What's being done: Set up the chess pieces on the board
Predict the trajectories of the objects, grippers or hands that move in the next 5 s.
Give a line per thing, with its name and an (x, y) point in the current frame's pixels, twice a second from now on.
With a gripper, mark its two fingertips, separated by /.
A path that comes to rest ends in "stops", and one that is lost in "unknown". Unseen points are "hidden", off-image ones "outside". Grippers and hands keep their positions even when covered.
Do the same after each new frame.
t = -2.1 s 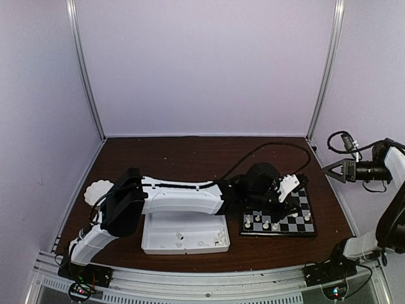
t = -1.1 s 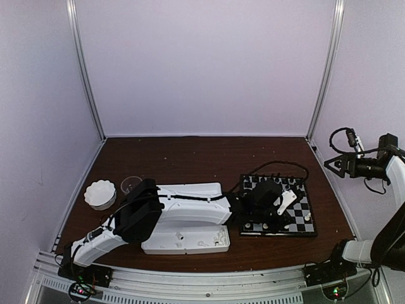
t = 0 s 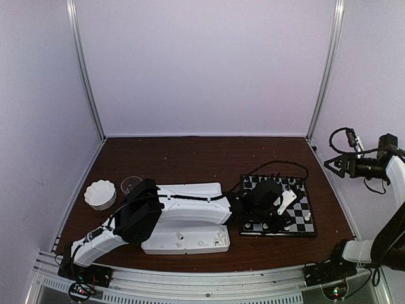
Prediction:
robot's left gripper: (290, 219)/(293, 224) (292, 214)/(296, 222) (265, 174)/(272, 183) (223, 186)/(231, 193) (215, 186)/(223, 193) (214, 185)/(222, 192) (200, 191)/(208, 198) (170, 219)/(179, 226) (169, 232)/(180, 233) (177, 234)/(187, 235) (186, 228)/(194, 234)
robot's right gripper: (325, 164)/(335, 163) (326, 162)/(335, 162) (313, 196)/(313, 192) (306, 228)/(306, 227) (292, 226)/(292, 225) (287, 225)/(286, 224) (296, 223)/(296, 220) (297, 216)/(296, 208) (293, 217)/(292, 209) stops

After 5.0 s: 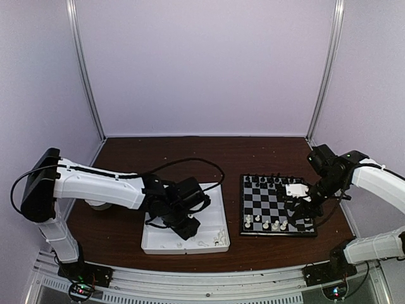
robot's left gripper: (187, 228)/(195, 234) (196, 235)/(193, 245) (194, 240)/(190, 248) (190, 231)/(186, 240) (189, 232)/(186, 239) (181, 235)/(178, 245) (163, 196)/(171, 208) (125, 189)/(142, 193) (123, 191)/(140, 195) (125, 194)/(142, 198) (128, 193)/(145, 198)
robot's right gripper: (292, 219)/(291, 211) (291, 220)/(290, 211) (292, 220)/(290, 211) (291, 221)/(290, 212) (291, 222)/(290, 213) (290, 221)/(289, 212) (234, 220)/(229, 211) (193, 236)/(188, 228) (188, 244)/(183, 236) (187, 241)/(184, 236) (192, 250)/(186, 241)

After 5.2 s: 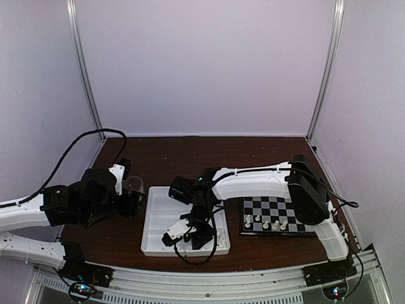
white chess knight: (187, 245) hidden hidden hidden hidden hidden hidden hidden hidden (194, 168) (195, 163)
robot's left gripper: (128, 191)/(145, 196) (130, 192)/(147, 197) (128, 192)/(145, 197) (129, 194)/(146, 199) (130, 195)/(147, 200) (130, 196)/(146, 202) (130, 195)/(146, 202) (130, 195)/(146, 201) (130, 195)/(146, 201) (133, 187)/(148, 193) (176, 176)/(190, 184)
robot's right gripper: (195, 252)/(187, 242) (177, 251)/(175, 246) (178, 247)/(177, 244) (210, 248)/(204, 239) (209, 253)/(201, 244) (206, 249)/(198, 239) (191, 242)/(187, 233) (192, 246)/(188, 238) (191, 244)/(189, 239) (185, 212)/(185, 209) (193, 153)/(194, 153)

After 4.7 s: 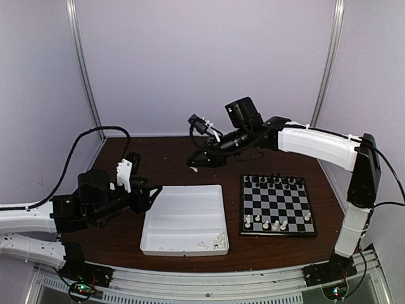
white chess knight: (194, 168) (197, 158) (198, 148) (197, 147) (197, 146) (207, 152) (228, 170) (237, 197) hidden hidden (258, 184)
robot's left gripper: (149, 180)/(162, 187) (191, 164)/(207, 171) (192, 150)/(206, 154) (194, 147)/(205, 149) (198, 149)/(201, 150) (204, 153)/(206, 154) (229, 181)/(229, 182) (236, 206)/(237, 206) (239, 211)/(239, 211) (238, 211)/(239, 211) (232, 181)/(237, 183)
robot's right gripper: (187, 165)/(188, 164) (194, 150)/(195, 151) (195, 140)/(195, 141) (195, 140)/(195, 141) (195, 140)/(196, 141) (212, 129)/(213, 132) (262, 171)/(259, 159) (260, 202)/(252, 186) (248, 208)/(240, 194) (242, 205)/(240, 200) (260, 189)/(260, 185)

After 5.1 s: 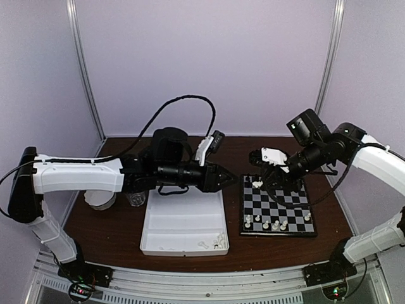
white chess knight: (258, 184) (259, 176) (263, 170) (265, 169) (266, 169) (266, 169) (266, 185) (263, 205) hidden hidden hidden
robot's left gripper: (232, 177)/(238, 180) (242, 160)/(249, 167) (246, 172)/(253, 171) (257, 172)/(262, 169) (262, 166)/(264, 165) (266, 164)/(266, 164) (262, 173)/(263, 173) (268, 209)/(268, 210) (266, 217)/(266, 217) (264, 221)/(264, 222) (262, 222)/(263, 223)
robot's right gripper: (261, 188)/(261, 184) (262, 181)/(262, 179) (266, 175)/(267, 173) (268, 174)/(269, 172) (268, 174)/(269, 172) (268, 174)/(269, 171) (300, 164)/(303, 158) (303, 170)/(306, 166) stops

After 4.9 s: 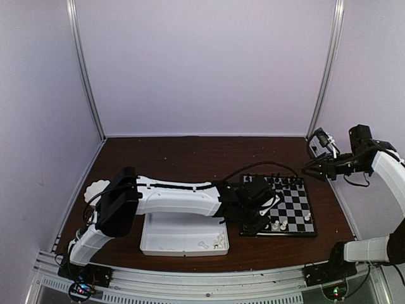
robot's left gripper: (262, 223)/(263, 224) (262, 222)/(263, 223) (263, 219)/(266, 222) (242, 196)/(247, 202) (201, 227)/(207, 233) (199, 235)/(207, 240) (201, 242)/(202, 243) (205, 224)/(205, 224) (193, 239)/(201, 243) (195, 247)/(198, 249) (207, 236)/(207, 236)
robot's right gripper: (302, 170)/(305, 166) (302, 170)/(305, 166) (302, 171)/(305, 166) (302, 174)/(305, 168) (279, 196)/(279, 186) stops

